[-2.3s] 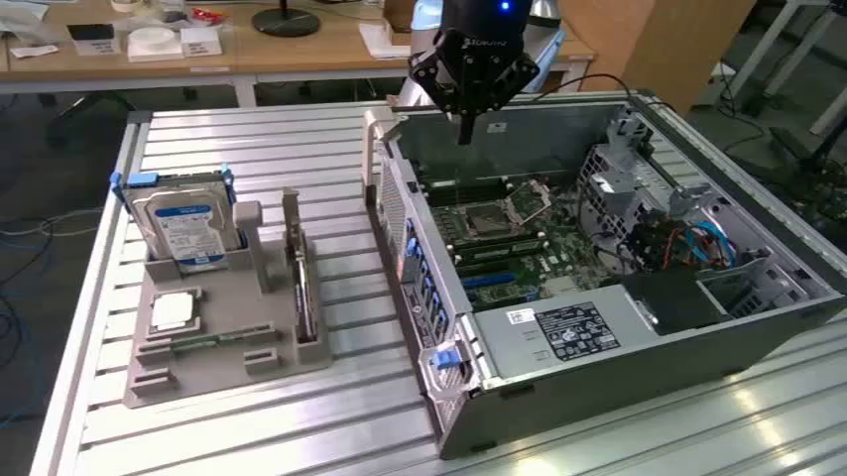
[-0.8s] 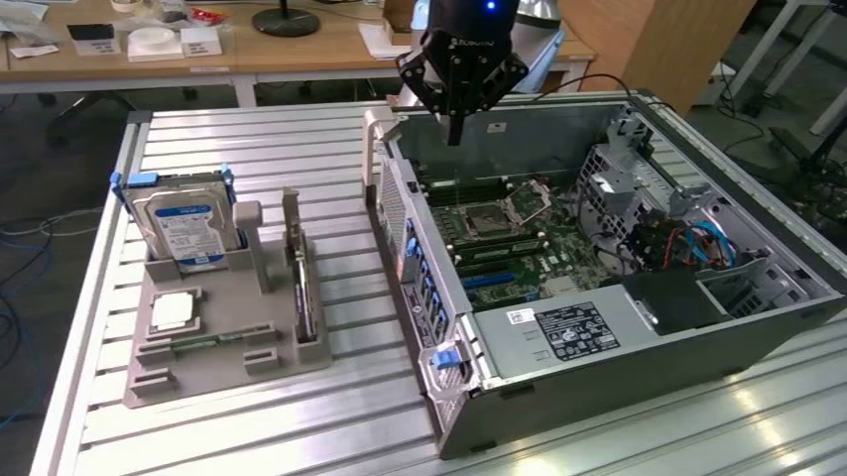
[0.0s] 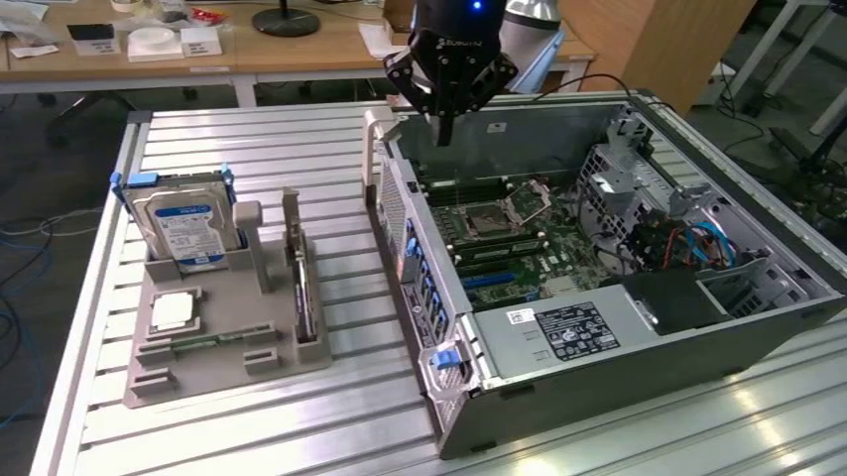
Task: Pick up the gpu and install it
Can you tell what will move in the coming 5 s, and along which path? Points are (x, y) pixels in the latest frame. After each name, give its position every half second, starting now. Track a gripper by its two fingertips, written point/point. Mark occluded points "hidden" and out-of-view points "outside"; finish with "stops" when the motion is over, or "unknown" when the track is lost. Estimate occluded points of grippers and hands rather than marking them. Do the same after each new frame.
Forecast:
black two-finger gripper: (441, 144)/(447, 144) (435, 145)/(442, 145) (430, 145)/(437, 145) (426, 146)/(433, 146) (422, 146)/(428, 146) (416, 147)/(423, 147) (411, 147)/(418, 147) (406, 148)/(414, 148) (401, 148)/(409, 148) (394, 149)/(401, 149) (388, 150)/(395, 150)

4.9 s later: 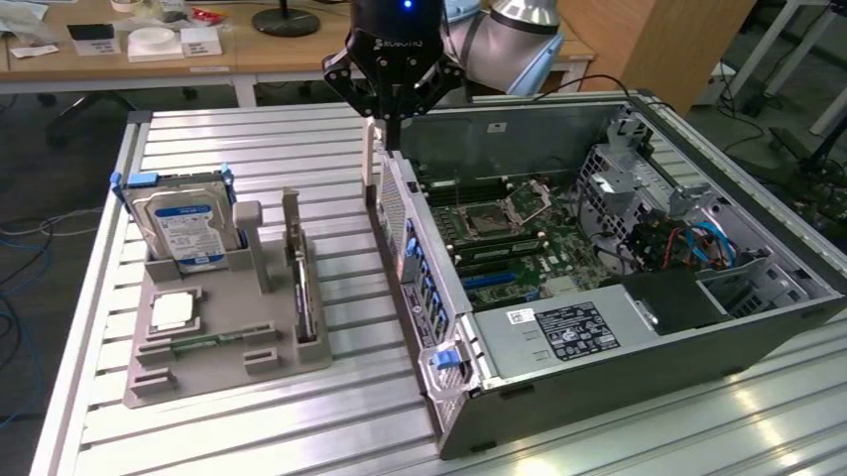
black two-finger gripper: (389, 149)/(396, 149) (382, 150)/(390, 150) (376, 151)/(383, 151) (368, 151)/(375, 151) (361, 152)/(369, 152) (355, 153)/(363, 153) (345, 156)/(353, 156) (340, 158)/(348, 158) (336, 161)/(344, 161) (331, 163)/(339, 163) (318, 166)/(327, 166)

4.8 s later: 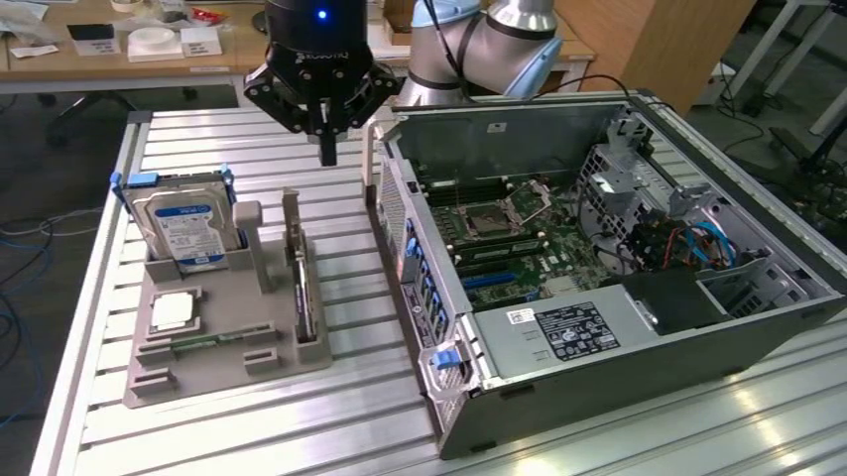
black two-finger gripper: (324, 165)/(332, 165) (309, 168)/(318, 168) (297, 171)/(305, 171) (286, 175)/(294, 175) (279, 176)/(287, 176) (271, 177)/(279, 177) (268, 177)/(279, 177) (266, 178)/(280, 177) (264, 178)/(281, 177) (262, 178)/(282, 177) (249, 178)/(294, 174)

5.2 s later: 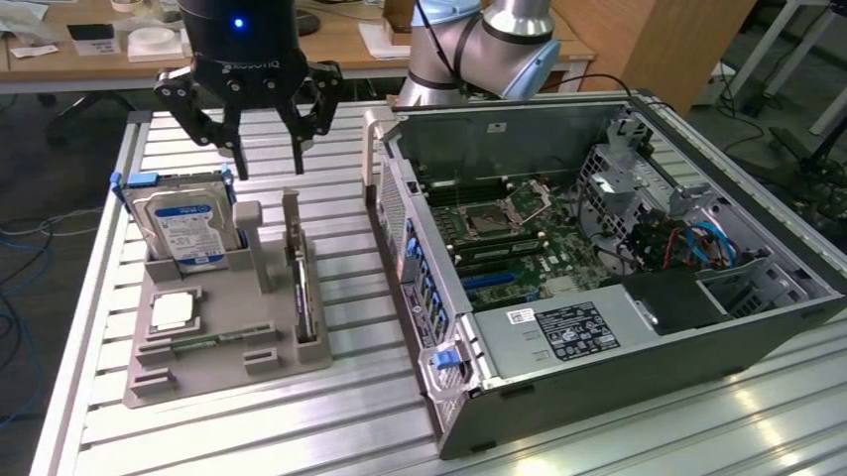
black two-finger gripper: (244, 178)/(299, 173) (240, 179)/(301, 174) (239, 185)/(300, 179) (238, 192)/(299, 185) (242, 198)/(301, 192) (245, 205)/(303, 198) (247, 213)/(305, 208) (248, 221)/(306, 215) (250, 228)/(307, 222) (252, 235)/(309, 229) (254, 241)/(310, 234)

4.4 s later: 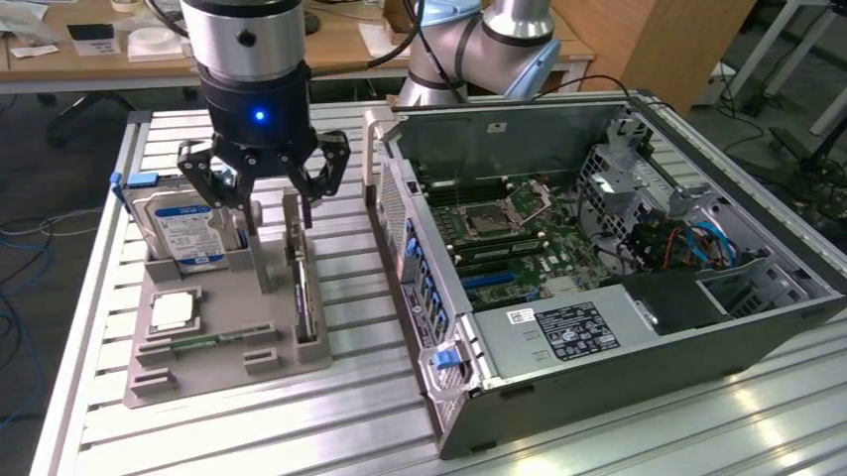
black two-finger gripper: (251, 234)/(308, 227) (254, 240)/(310, 233) (256, 246)/(312, 239) (259, 251)/(313, 245) (260, 256)/(314, 250) (261, 260)/(315, 255) (263, 267)/(315, 260) (264, 270)/(316, 263) (265, 272)/(316, 266) (266, 276)/(317, 269) (268, 281)/(318, 274)

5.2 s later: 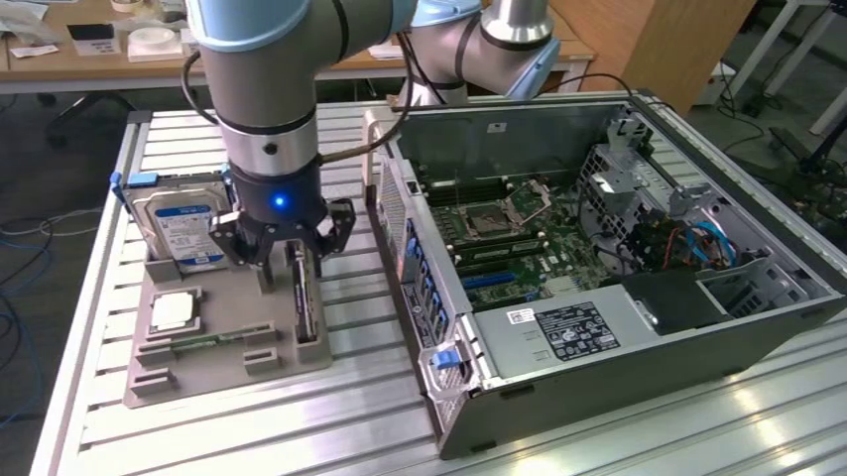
black two-finger gripper: (269, 283)/(319, 276) (270, 288)/(320, 281) (272, 293)/(320, 286) (273, 296)/(320, 289) (274, 298)/(320, 291) (274, 299)/(320, 293) (274, 300)/(320, 293) (274, 300)/(320, 294) (275, 299)/(320, 294) stops

